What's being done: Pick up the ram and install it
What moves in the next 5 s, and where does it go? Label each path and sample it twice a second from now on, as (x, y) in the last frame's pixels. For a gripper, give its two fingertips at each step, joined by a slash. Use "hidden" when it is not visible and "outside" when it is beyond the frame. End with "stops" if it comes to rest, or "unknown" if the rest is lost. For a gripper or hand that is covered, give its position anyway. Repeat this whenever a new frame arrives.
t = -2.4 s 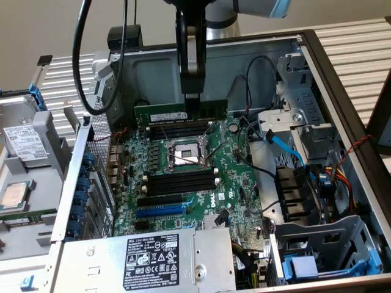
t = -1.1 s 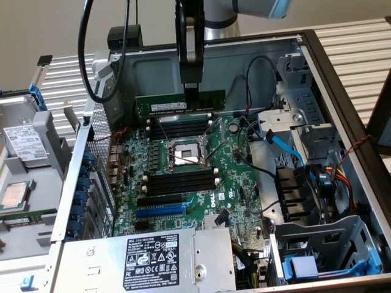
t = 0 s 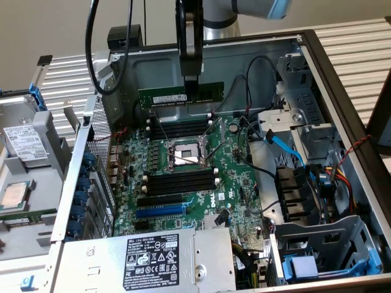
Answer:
green RAM stick: (181, 95) (182, 93) (182, 91) (183, 89) (182, 88) (182, 87) (181, 86) (181, 87) (180, 89) (178, 96) (177, 104)
black robot gripper: (192, 93)/(192, 90) (192, 91)/(192, 88) (192, 89)/(192, 86) (192, 88)/(192, 85) (191, 87)/(191, 84) (191, 86)/(191, 83) (190, 86)/(190, 83) (190, 86)/(190, 83) (189, 88)/(189, 85) (187, 95)/(187, 92) (186, 103)/(186, 100)

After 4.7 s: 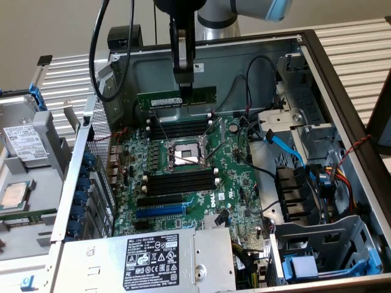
green RAM stick: (177, 98) (177, 108) (178, 118) (178, 128) (178, 135) (179, 140) (179, 146) (180, 151) (180, 155) (181, 160) (181, 162)
black robot gripper: (186, 98)/(186, 95) (186, 108)/(186, 105) (186, 118)/(186, 115) (187, 127)/(187, 124) (187, 135)/(187, 132) (188, 140)/(188, 137) (188, 146)/(188, 143) (189, 151)/(189, 148) (189, 155)/(189, 152) (189, 160)/(189, 157) (189, 163)/(189, 160)

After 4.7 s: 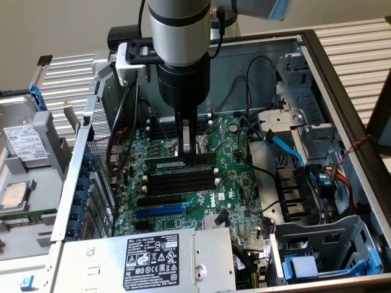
green RAM stick: (181, 162) (181, 163) (180, 164) (180, 166) (180, 166) (180, 169) (179, 173) stops
black robot gripper: (189, 162)/(189, 159) (189, 163)/(189, 160) (188, 165)/(188, 162) (188, 167)/(188, 164) (188, 168)/(188, 165) (188, 170)/(188, 167) (187, 174)/(187, 171) stops

